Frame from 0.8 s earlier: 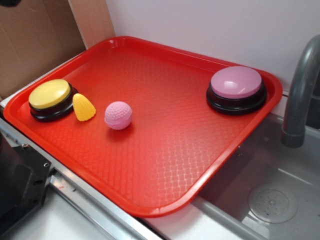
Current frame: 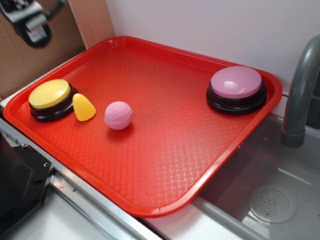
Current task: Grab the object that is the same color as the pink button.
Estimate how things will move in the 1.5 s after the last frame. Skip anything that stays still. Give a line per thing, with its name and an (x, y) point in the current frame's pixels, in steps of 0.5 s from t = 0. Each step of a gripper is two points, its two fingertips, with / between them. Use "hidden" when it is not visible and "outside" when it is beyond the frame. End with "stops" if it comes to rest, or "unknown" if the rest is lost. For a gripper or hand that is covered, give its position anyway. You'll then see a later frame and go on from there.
robot's right gripper: (23, 19)/(42, 35) (87, 66)/(94, 88) (113, 97)/(121, 121) (115, 112)/(122, 127)

